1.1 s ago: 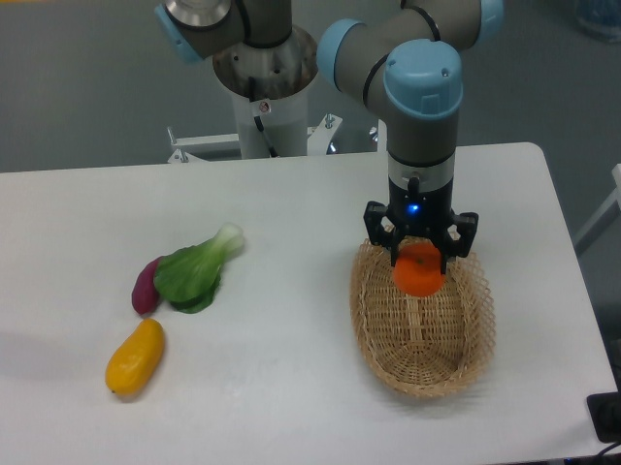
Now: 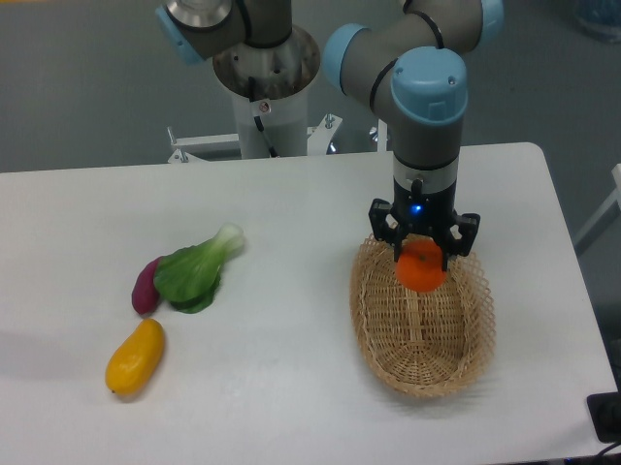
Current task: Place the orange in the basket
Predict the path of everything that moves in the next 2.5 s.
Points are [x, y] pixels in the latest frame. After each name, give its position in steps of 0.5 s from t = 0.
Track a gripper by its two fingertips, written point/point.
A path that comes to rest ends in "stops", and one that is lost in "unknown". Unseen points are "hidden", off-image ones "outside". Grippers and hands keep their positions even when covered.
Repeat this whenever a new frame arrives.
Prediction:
orange: [421, 266] [432, 280] [441, 304] [431, 306] [422, 307] [415, 309]
black robot gripper: [397, 262]/[445, 268] [409, 274]/[455, 283] [419, 299]/[463, 305] [409, 300]/[455, 306] [399, 301]/[448, 306] [387, 301]/[445, 307]

